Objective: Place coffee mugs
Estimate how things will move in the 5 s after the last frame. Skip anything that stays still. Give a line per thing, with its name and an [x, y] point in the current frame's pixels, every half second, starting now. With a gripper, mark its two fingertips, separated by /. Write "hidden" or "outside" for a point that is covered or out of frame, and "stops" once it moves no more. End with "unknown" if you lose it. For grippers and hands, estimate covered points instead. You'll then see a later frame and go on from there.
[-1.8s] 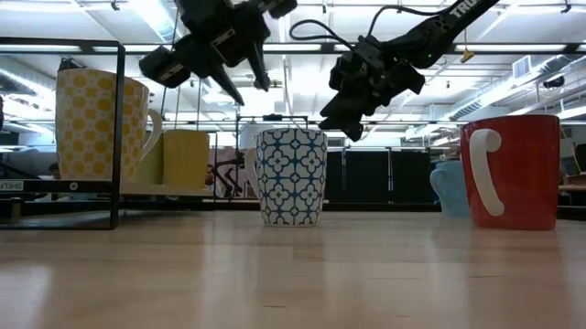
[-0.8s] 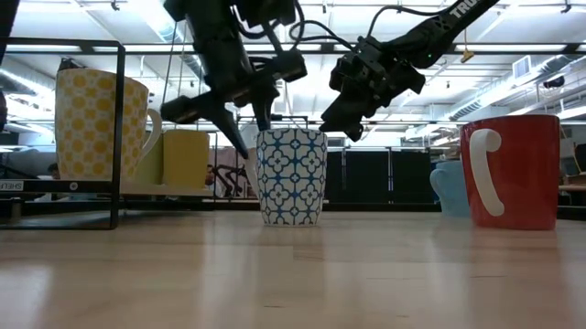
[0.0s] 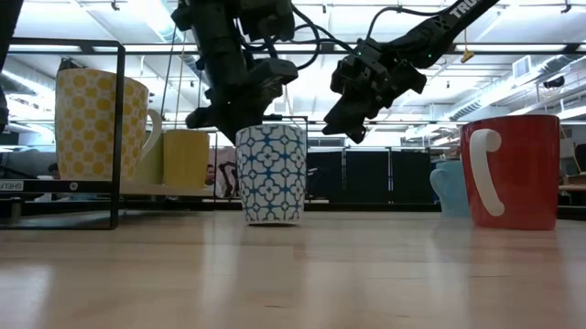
white mug with blue floral pattern: [271, 174] [259, 176] [251, 155] [265, 72] [206, 51] [146, 30] [71, 75] [26, 107] [11, 113] [6, 122] [6, 124]
robot's left gripper: [252, 159]/[254, 158] [255, 158]/[255, 157] [259, 132]/[259, 132] [274, 62]/[273, 62] [229, 40]/[229, 40] [158, 30]/[158, 29] [100, 68]/[99, 68] [61, 102]/[59, 101] [54, 95]/[52, 94] [41, 110]/[38, 109] [51, 115]/[44, 113]

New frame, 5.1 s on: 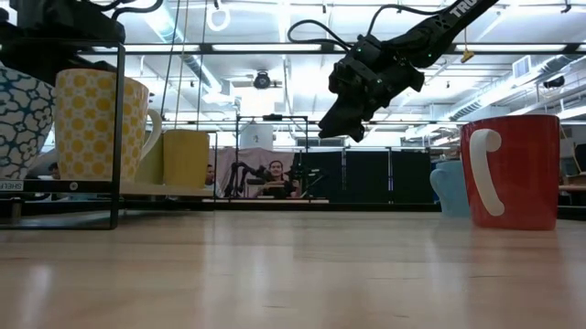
robot's left gripper: [53, 115]/[45, 113] [54, 116]/[45, 113] [66, 119]/[41, 112] [67, 118]/[40, 111] [65, 77]/[39, 65] outside outside outside outside outside [35, 64]/outside
robot's right gripper: [320, 125]/[320, 134] [320, 125]/[320, 134] [320, 125]/[320, 134] [320, 125]/[320, 134] [320, 125]/[320, 134] [320, 125]/[320, 134] [319, 124]/[319, 133] [316, 119]/[315, 129] [315, 116]/[312, 126] [314, 113]/[311, 124] [315, 111]/[311, 122]

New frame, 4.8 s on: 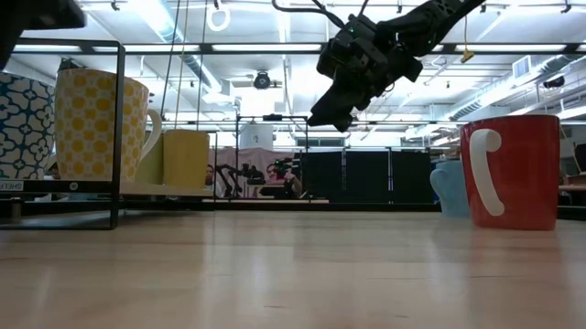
teal mug with white handle: hidden hidden hidden hidden hidden hidden hidden [5, 187] [122, 176] [279, 174] [311, 175]
robot's left gripper: outside [69, 117]/[6, 104] [39, 154]/outside [15, 150]/outside [19, 202]/outside outside [1, 245]/outside [79, 236]/[11, 231] [245, 197]/[203, 200] [320, 180]/[303, 187] [326, 120]/[313, 123]
robot's right gripper: [314, 111]/[310, 122] [326, 119]/[321, 131] [334, 99]/[328, 112] [342, 54]/[334, 68] [347, 39]/[337, 55] [348, 37]/[337, 53] [348, 38]/[338, 54] [348, 38]/[338, 54] [348, 38]/[338, 54] [348, 38]/[338, 54] [359, 28]/[348, 45]

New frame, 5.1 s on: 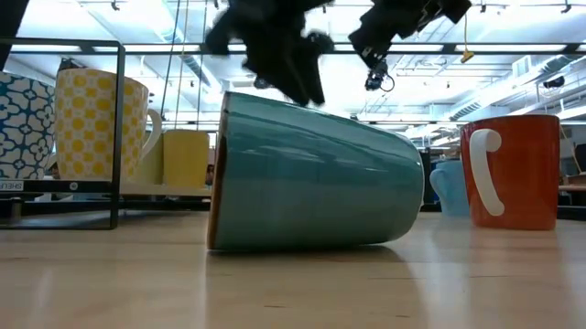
teal mug with white handle: [311, 175] [311, 175] [312, 175] [319, 175] [333, 174] [358, 167] [310, 131] [245, 107] [236, 129] [233, 145] [233, 171]
robot's left gripper: [318, 101]/[304, 102] [229, 66]/[196, 56] [215, 112]/[185, 113] [252, 128]/[231, 133] [283, 162]/[266, 171] [298, 154]/[296, 155] [264, 121]/[262, 121] [239, 92]/[238, 91] [229, 117]/[228, 117] [223, 133]/[223, 133] [226, 160]/[225, 160]
robot's right gripper: [363, 21]/[352, 38] outside/[363, 17] outside/[362, 17] outside/[364, 11] outside/[364, 11] outside/[363, 13] [372, 2]/[360, 19] [374, 5]/[362, 22] [375, 9]/[365, 27] [372, 16]/[364, 32] [372, 17]/[363, 33]

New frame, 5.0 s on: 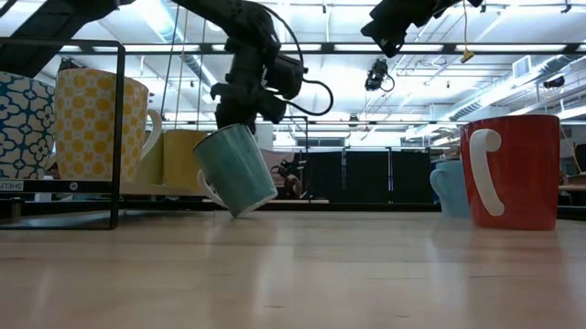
teal mug with white handle: [233, 171] [239, 171] [227, 171] [222, 171] [235, 177] stops
robot's left gripper: [226, 160]/[225, 160] [230, 162]/[229, 161] [218, 153]/[217, 153] [217, 153]/[217, 152] [236, 156]/[232, 154] [262, 124]/[261, 122] [246, 101]/[250, 98] [222, 115]/[227, 112] [228, 143]/[234, 139] [223, 148]/[230, 146] [221, 160]/[228, 159]

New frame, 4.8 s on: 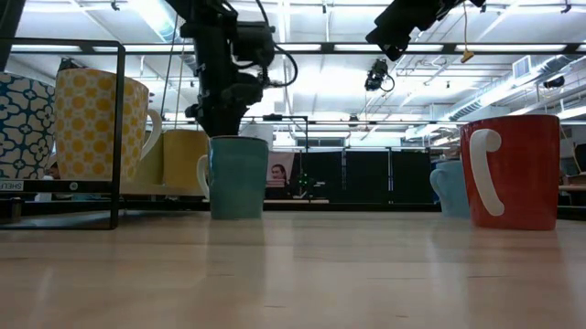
teal mug with white handle: [235, 177] [238, 172] [240, 166] [239, 152] [208, 114] [153, 120] [136, 139] [135, 146] stops
robot's left gripper: [222, 153]/[230, 152] [221, 160]/[228, 159] [225, 159]/[226, 159] [230, 132]/[231, 132] [204, 99]/[204, 99] [146, 99]/[146, 99] [125, 121]/[126, 121] [124, 128]/[125, 128] stops

